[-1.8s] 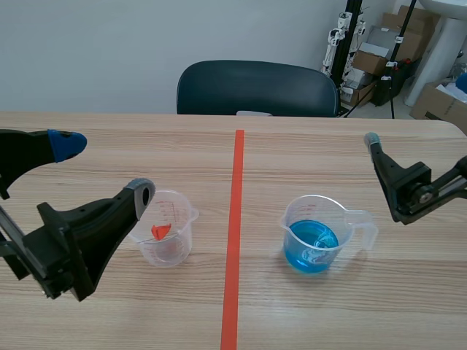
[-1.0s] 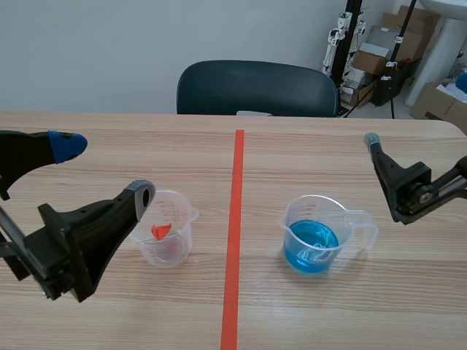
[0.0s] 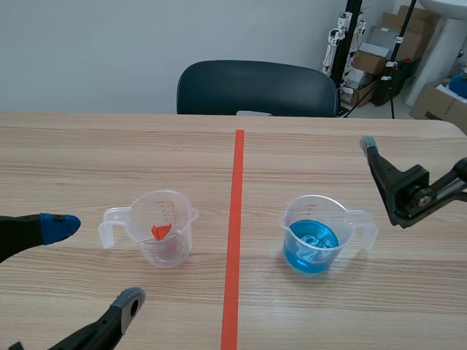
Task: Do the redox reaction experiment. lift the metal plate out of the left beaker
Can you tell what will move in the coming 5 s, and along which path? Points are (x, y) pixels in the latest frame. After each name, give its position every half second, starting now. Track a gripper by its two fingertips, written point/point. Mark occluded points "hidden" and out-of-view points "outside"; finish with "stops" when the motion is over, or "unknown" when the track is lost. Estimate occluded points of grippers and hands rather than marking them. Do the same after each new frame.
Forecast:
metal plate with red tab: (161, 237) (161, 237) (161, 237) (161, 237) (161, 237) (161, 237) (161, 237) (161, 237) (161, 237) (161, 237) (162, 223)
left gripper: (79, 223)/(139, 292) outside outside outside (12, 309)/(78, 349) (4, 290)/(72, 349) (2, 290)/(71, 344) (1, 289)/(71, 341) stops
right gripper: (451, 85)/(367, 139) (415, 86)/(344, 148) (379, 87)/(321, 157) (285, 120)/(250, 211) (242, 158)/(221, 252) (202, 176)/(191, 273) (180, 192)/(174, 276) (158, 210)/(157, 282) (140, 226)/(142, 286) (144, 226)/(143, 249) (150, 207)/(149, 215)

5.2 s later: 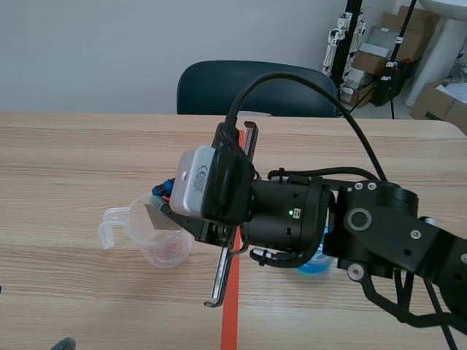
metal plate with red tab: (163, 214) (165, 203) (170, 197) (175, 191) (178, 185) (178, 186) (183, 194) stops
right gripper: (153, 191)/(153, 199) (160, 162)/(156, 169) (168, 151)/(163, 157) (176, 140)/(171, 145) (181, 130)/(176, 134) (185, 121)/(163, 132) (202, 100)/(149, 125) (234, 49)/(182, 71) (284, 81)/(240, 97) (307, 121)/(258, 134) (292, 118)/(233, 128)

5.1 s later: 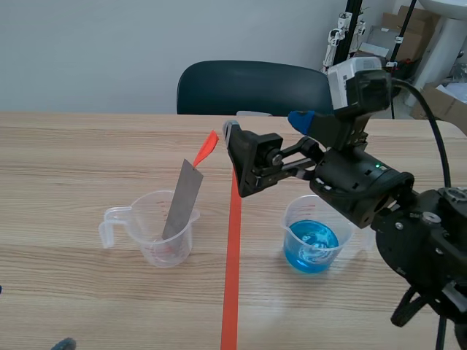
metal plate with red tab: (183, 194) (183, 194) (183, 194) (183, 194) (183, 194) (183, 195) (184, 196) (183, 196) (173, 198) (162, 200) (160, 203)
right gripper: (290, 117)/(228, 127) (262, 131)/(200, 142) (252, 132)/(194, 140) (242, 133)/(188, 139) (232, 134)/(182, 137) (227, 136)/(192, 139) (221, 138)/(201, 141) (213, 139)/(204, 142) (188, 138)/(180, 142) (165, 141)/(158, 146) (159, 145)/(153, 150)

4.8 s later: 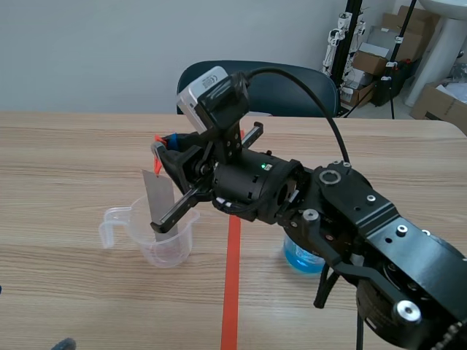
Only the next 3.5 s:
metal plate with red tab: (161, 201) (159, 205) (155, 198) (147, 171) (141, 137) (152, 110) (156, 100) (150, 116)
right gripper: (161, 142)/(155, 147) (157, 148)/(151, 154) (147, 139)/(141, 145) (134, 99)/(128, 105) (131, 46)/(124, 53) (149, 17)/(141, 20) (155, 1)/(148, 2) (146, 3)/(140, 8)

